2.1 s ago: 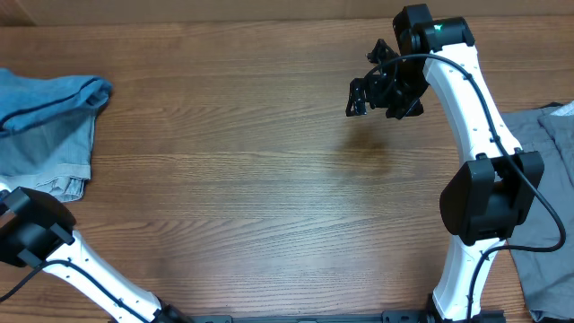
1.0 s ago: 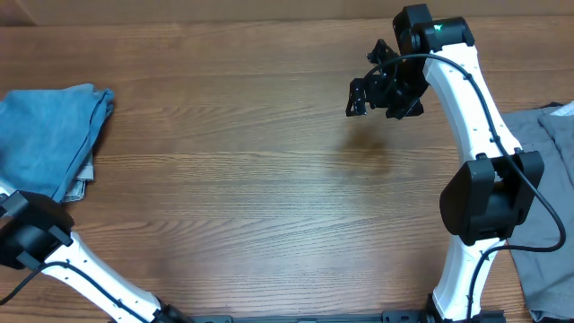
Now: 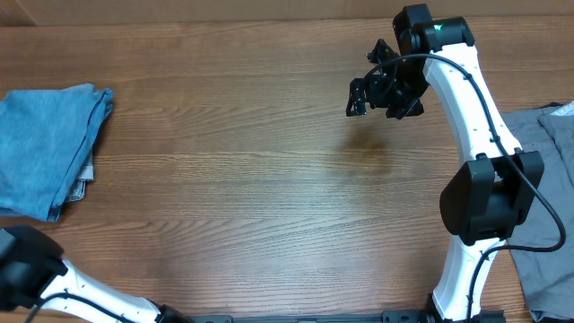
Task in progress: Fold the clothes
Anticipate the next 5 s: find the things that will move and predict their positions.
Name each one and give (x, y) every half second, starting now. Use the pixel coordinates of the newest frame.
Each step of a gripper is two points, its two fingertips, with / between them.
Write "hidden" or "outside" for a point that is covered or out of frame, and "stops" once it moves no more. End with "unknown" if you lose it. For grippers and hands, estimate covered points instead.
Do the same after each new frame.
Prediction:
robot's left gripper: outside (23, 92)/(23, 91) (39, 165)/(39, 165) (48, 205)/(48, 200) (16, 166)/(16, 163) (23, 178)/(22, 175) (4, 86)/(7, 77) (88, 77)/(104, 50) stops
robot's right gripper: (350, 114)/(390, 116) (350, 114)/(390, 116) (350, 114)/(390, 116) (350, 114)/(390, 116) (350, 114)/(390, 116) (350, 114)/(390, 116) (350, 114)/(390, 116) (350, 114)/(390, 116) (350, 114)/(390, 116) (336, 116)/(377, 114) (435, 225)/(493, 184)

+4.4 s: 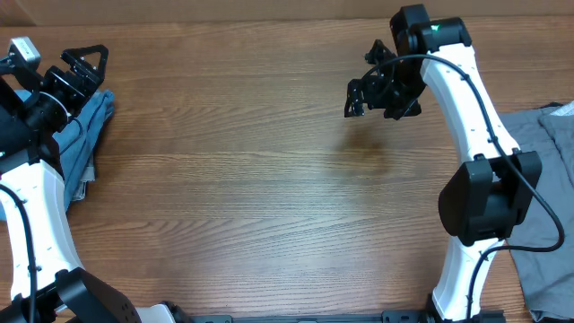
robot's left gripper: (87, 77)/(104, 50) (87, 77)/(104, 50) (87, 77)/(104, 50) (87, 77)/(104, 50) (87, 77)/(104, 50) (87, 77)/(104, 50) (87, 77)/(104, 50) (122, 85)/(155, 62) (167, 221)/(206, 204) (160, 175)/(209, 180) (157, 187)/(205, 188)
robot's right gripper: (347, 115)/(387, 116) (401, 171)/(459, 135) (434, 256)/(490, 227) (400, 187)/(452, 169) (396, 184)/(445, 170) (402, 184)/(449, 176) stops

